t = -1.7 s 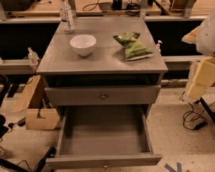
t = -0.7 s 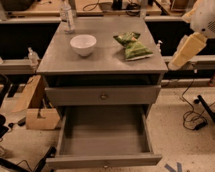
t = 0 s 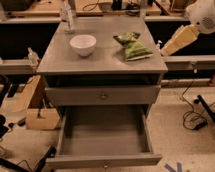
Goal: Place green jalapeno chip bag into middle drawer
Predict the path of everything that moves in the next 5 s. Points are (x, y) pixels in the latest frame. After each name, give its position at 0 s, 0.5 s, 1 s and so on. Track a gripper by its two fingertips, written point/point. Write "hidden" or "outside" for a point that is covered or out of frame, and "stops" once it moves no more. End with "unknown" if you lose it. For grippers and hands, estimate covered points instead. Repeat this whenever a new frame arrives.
green jalapeno chip bag: (133, 46) (133, 46) (133, 46) (133, 46) (133, 46) (131, 46) (130, 45) (129, 44) (127, 42) (124, 39) (124, 40)
robot gripper with yellow fingers: (162, 53)/(186, 9) (156, 51)/(181, 9) (146, 49)/(169, 14) (134, 48)/(155, 22) (121, 47)/(140, 30) (120, 47)/(132, 36) (122, 45)/(128, 39) (124, 44)/(127, 39) (122, 42)/(125, 37) (120, 39)/(123, 35) (120, 41)/(123, 37)

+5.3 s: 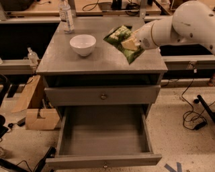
green jalapeno chip bag: (125, 43) (127, 57) (128, 67) (128, 77) (127, 94) (127, 111) (126, 117) (119, 120) (114, 125) (112, 127) (111, 130)
robot gripper with yellow fingers: (122, 44)/(125, 40) (123, 58)/(126, 53) (124, 68)/(127, 62) (124, 78)/(127, 73) (124, 96)/(127, 90) (125, 113)/(127, 107) (125, 120)/(127, 113) (117, 122)/(120, 116) (112, 126)/(114, 121) (110, 129)/(113, 123) (109, 131)/(111, 125)

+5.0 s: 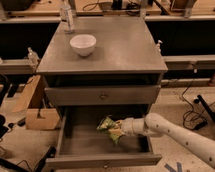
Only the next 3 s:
robot gripper with yellow fingers: (109, 131)/(111, 125) (108, 137)/(113, 120) (107, 143)/(116, 115) (115, 145)/(121, 114) (123, 146)/(127, 113) (135, 141)/(136, 102) (146, 136)/(145, 91)

